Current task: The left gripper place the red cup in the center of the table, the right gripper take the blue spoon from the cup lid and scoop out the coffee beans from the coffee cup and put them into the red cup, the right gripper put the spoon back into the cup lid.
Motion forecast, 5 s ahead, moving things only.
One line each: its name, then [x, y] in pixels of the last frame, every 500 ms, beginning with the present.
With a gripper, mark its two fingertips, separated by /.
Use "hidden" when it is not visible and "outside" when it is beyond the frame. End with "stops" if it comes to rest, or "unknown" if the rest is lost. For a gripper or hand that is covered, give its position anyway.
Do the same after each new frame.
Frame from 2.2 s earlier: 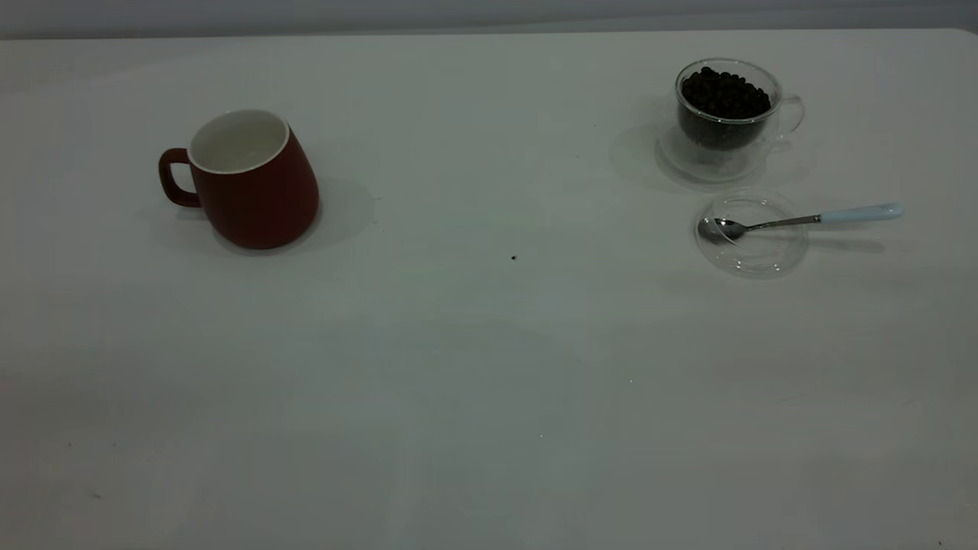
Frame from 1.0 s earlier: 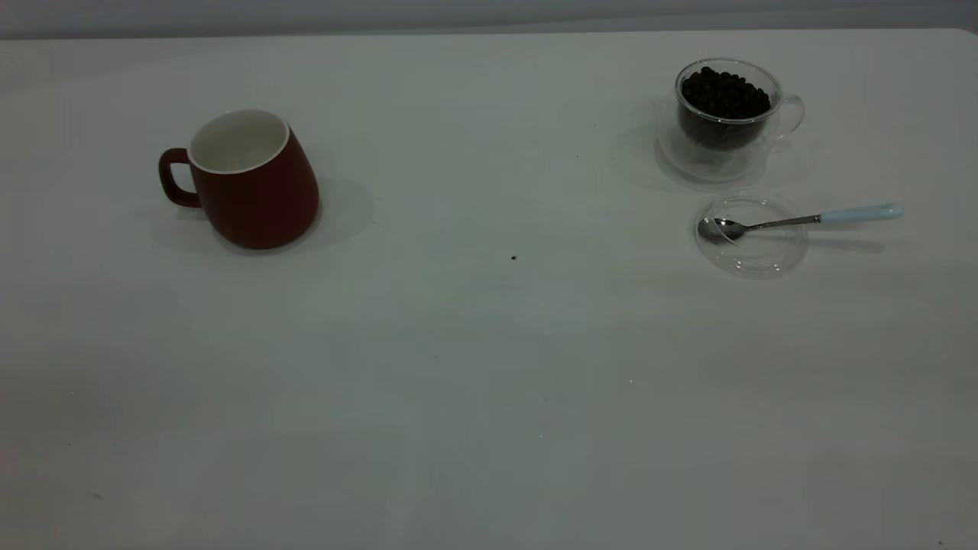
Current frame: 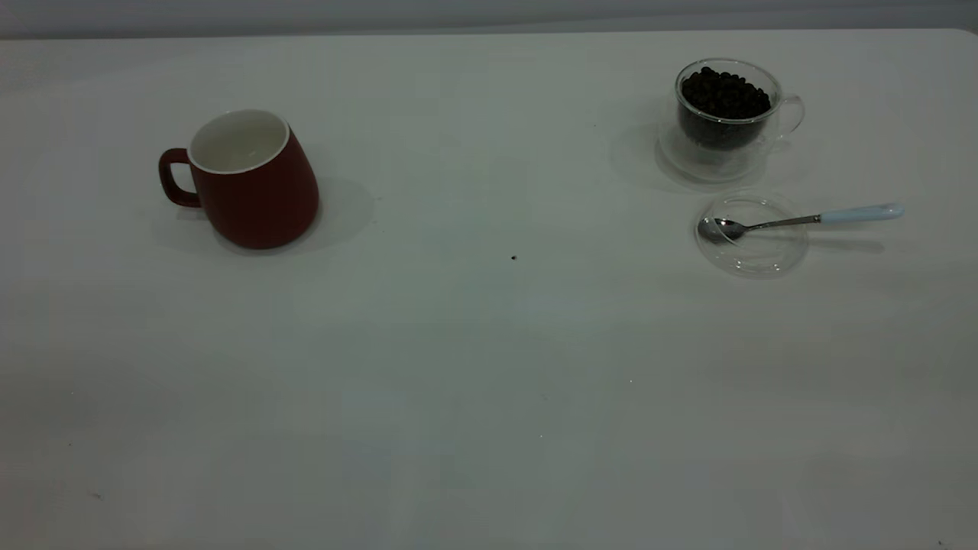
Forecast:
red cup: [248, 179] [248, 179] [248, 179] [248, 179] [248, 179] [248, 179] [248, 179] [249, 178] [306, 173] [376, 168] [428, 164]
robot's left gripper: outside outside outside outside outside outside/[10, 111] [51, 175]/[73, 221] [169, 166]/[176, 211] [226, 195]/[223, 241] [333, 178]/[333, 228] [373, 172]/[377, 222]

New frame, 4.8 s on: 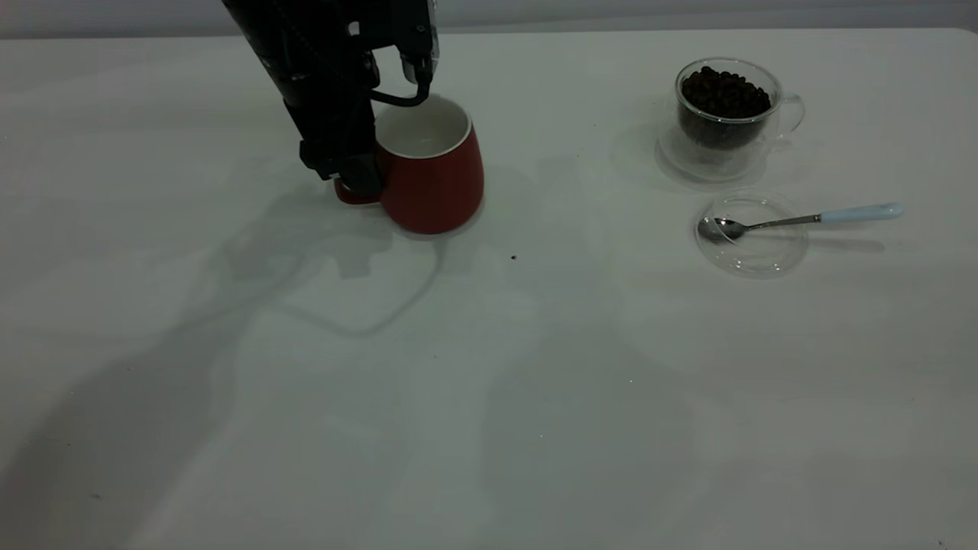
red cup: [419, 165] [443, 163] [452, 163] stops
robot's left gripper: [373, 172]/[377, 223] [393, 166]/[401, 217] [408, 166]/[417, 217] [327, 92]/[338, 143] outside outside outside outside outside outside outside

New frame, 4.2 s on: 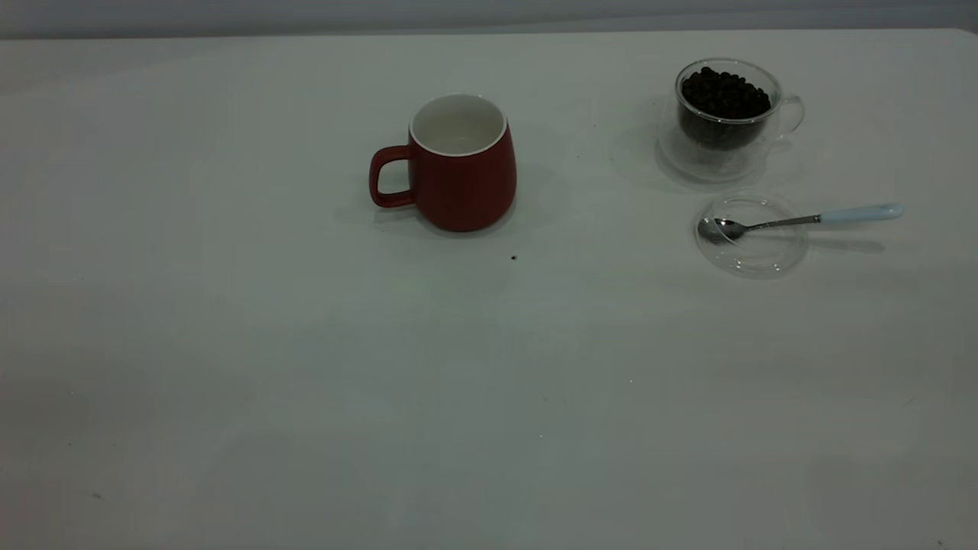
robot's right gripper: outside outside outside outside outside outside [950, 113]/outside [971, 139]/outside [948, 111]/outside [910, 151]/[945, 189] [891, 178]/[924, 216]

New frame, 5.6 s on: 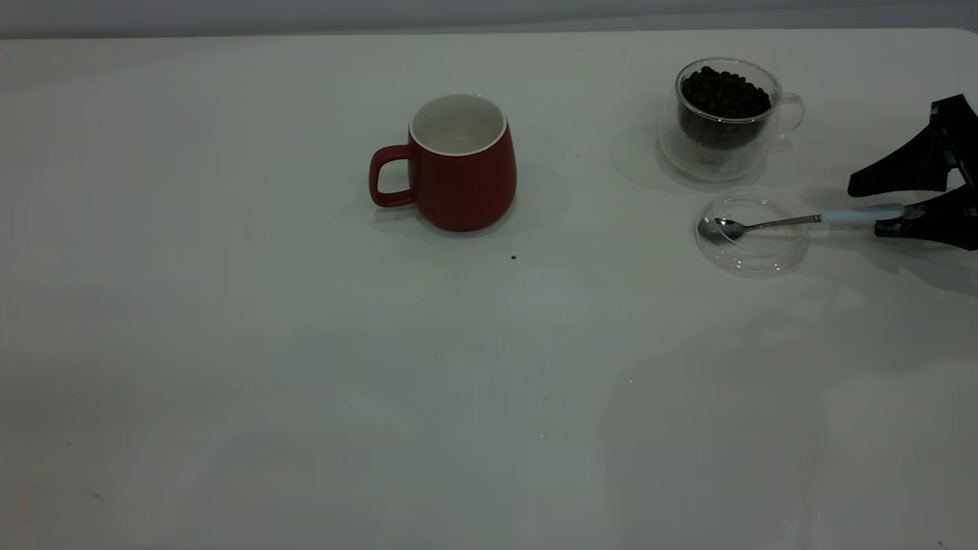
blue-handled spoon: [799, 222] [799, 222] [799, 222] [799, 222] [796, 220] [791, 215] [787, 212] [822, 173] [850, 27] [801, 14] [801, 67]
clear cup lid: [752, 235] [752, 235] [751, 235] [751, 235] [748, 234] [743, 230] [740, 226] [737, 217] stops
robot's right gripper: [867, 184]/[893, 224] [864, 179]/[885, 216] [860, 188]/[881, 226] [850, 197]/[872, 233] [852, 201]/[871, 231] [854, 207]/[862, 221] [852, 204]/[856, 213] [887, 154]/[891, 161] outside outside [861, 40]/[868, 46]

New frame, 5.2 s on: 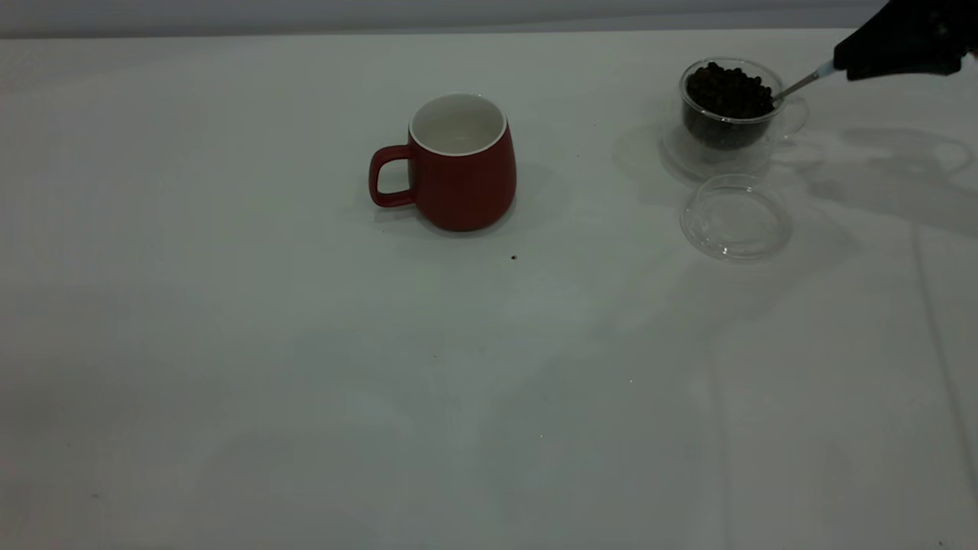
blue-handled spoon: [801, 84] [802, 86] [803, 94] [797, 97] [800, 90] [806, 81] [811, 78] [828, 70] [816, 72] [809, 67] [818, 24]
robot's right gripper: [852, 57]/[859, 63] [854, 56]/[861, 63] [856, 71]/[862, 79] [850, 75]/[855, 84] [868, 69]/[873, 78] [866, 61]/[871, 70] [869, 55]/[873, 64] [890, 42]/[894, 52] [876, 57]/[878, 68] [870, 52]/[871, 63] outside

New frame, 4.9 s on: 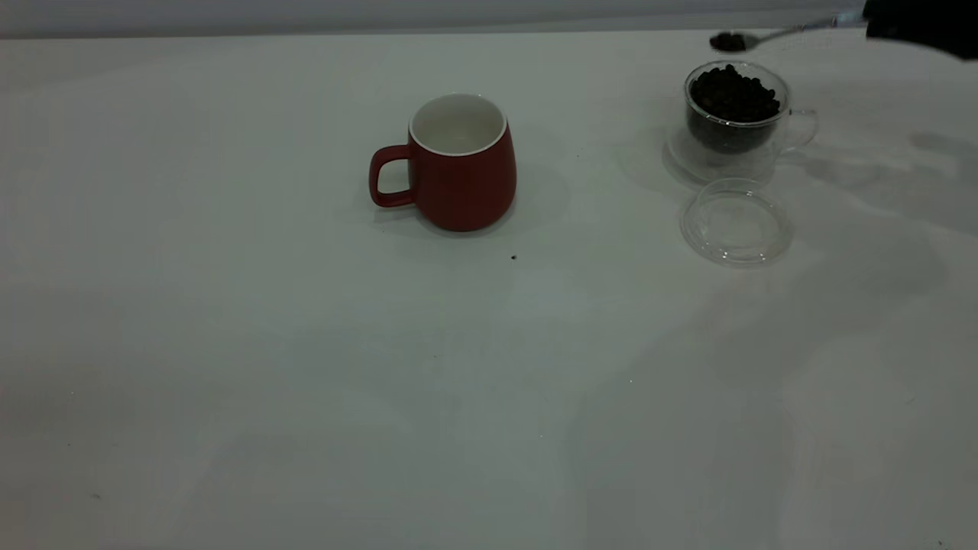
blue-handled spoon: [818, 24] hidden [559, 60] [557, 72] [545, 76] [632, 47] [739, 14] [817, 109] [801, 200] [784, 218] [776, 222]
robot's right gripper: [882, 7]/[883, 18] outside outside/[632, 11] [594, 60]/[599, 69] [580, 60]/[586, 64] outside outside [900, 85]/[907, 92] [858, 206]/[864, 214] [833, 220]/[839, 227] [833, 236]/[851, 258]

